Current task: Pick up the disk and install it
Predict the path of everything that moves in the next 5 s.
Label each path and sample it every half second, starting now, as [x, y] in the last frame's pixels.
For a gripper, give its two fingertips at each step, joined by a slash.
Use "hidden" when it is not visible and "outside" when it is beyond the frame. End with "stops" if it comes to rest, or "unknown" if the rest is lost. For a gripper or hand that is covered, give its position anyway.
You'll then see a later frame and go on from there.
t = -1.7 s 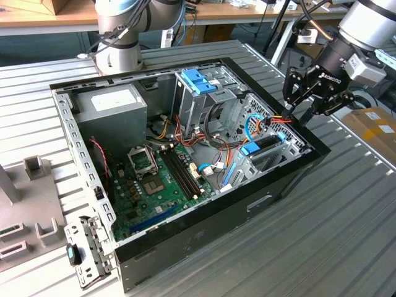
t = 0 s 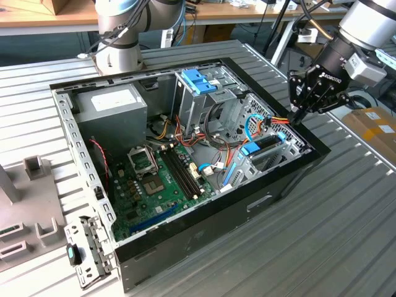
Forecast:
black power connector with coloured wires: [292, 122] [291, 122] [289, 123] [288, 123] [286, 124] [283, 125] [280, 126] [277, 127] [274, 128] stops
gripper: [292, 118]/[296, 119] [292, 117]/[296, 119] [290, 118]/[294, 120] [288, 119]/[291, 120] [286, 120]/[289, 121] [283, 121]/[286, 122] [281, 122]/[284, 123] [277, 123]/[280, 124] [274, 125]/[277, 126] stops

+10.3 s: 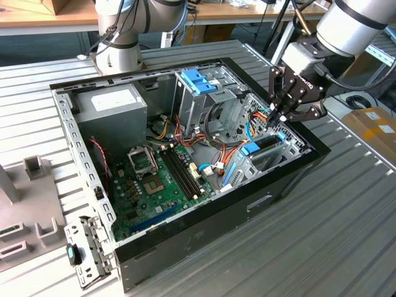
black power connector with coloured wires: [269, 123] [269, 123] [269, 123] [272, 125] [273, 127] [275, 129] [277, 131] [276, 133] [275, 133] stops
gripper: [273, 120]/[275, 123] [273, 120]/[275, 123] [273, 120]/[275, 123] [276, 123]/[278, 126] [278, 125]/[280, 127] [280, 127]/[282, 130] [281, 129]/[283, 131] [280, 130]/[282, 133] [278, 130]/[280, 133] stops

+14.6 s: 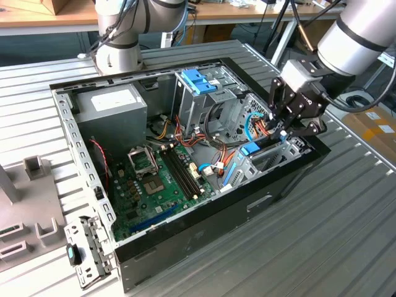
gripper: [272, 129]/[277, 137] [274, 127]/[277, 132] [275, 129]/[275, 129] [271, 131]/[271, 132] [269, 132]/[269, 132] [269, 132]/[269, 133] [269, 132]/[269, 133] [269, 131]/[270, 131] [270, 126]/[270, 126] [268, 121]/[269, 122] [267, 119]/[267, 119]

